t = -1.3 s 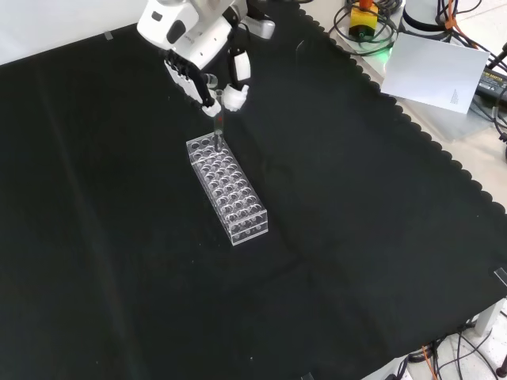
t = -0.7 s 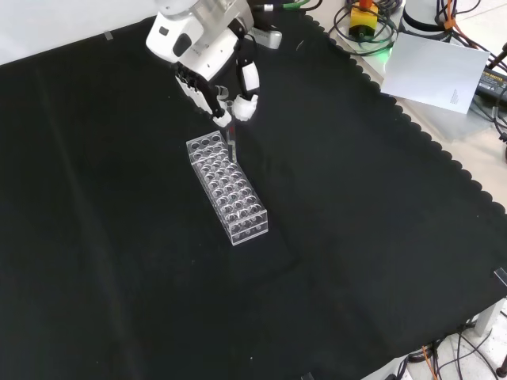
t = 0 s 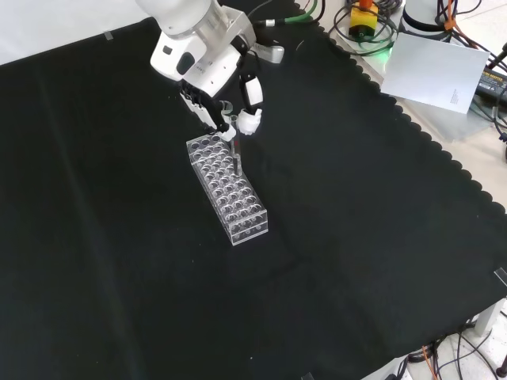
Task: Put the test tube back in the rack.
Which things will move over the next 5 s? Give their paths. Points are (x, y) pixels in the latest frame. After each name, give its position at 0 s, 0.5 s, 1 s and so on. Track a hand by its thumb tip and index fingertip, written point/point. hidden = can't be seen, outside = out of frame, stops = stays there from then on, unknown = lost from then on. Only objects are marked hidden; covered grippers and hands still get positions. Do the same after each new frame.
clear test tube: (235, 146) (235, 149) (234, 153) (232, 156) (229, 158) (228, 161) (229, 164) (229, 166) (229, 169) (231, 172) (232, 175)
white five-fingered robot hand: (244, 128)/(231, 135) (242, 132)/(229, 139) (240, 135)/(228, 142) (238, 137)/(226, 144) (234, 140)/(223, 147) (233, 143)/(221, 150) (234, 146)/(222, 153) (234, 148)/(223, 155) (235, 151)/(224, 158) (237, 155)/(226, 162) (239, 158)/(227, 166)

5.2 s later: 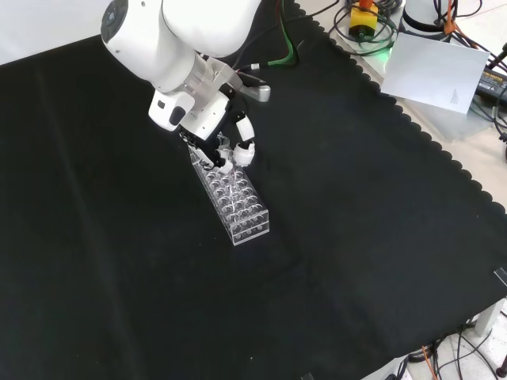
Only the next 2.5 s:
clear test tube: (232, 177) (232, 179) (234, 183) (234, 187) stops
white five-fingered robot hand: (239, 160)/(228, 168) (239, 162)/(229, 170) (240, 167)/(229, 175) (240, 172)/(229, 180) (242, 171)/(223, 184) (244, 167)/(215, 186)

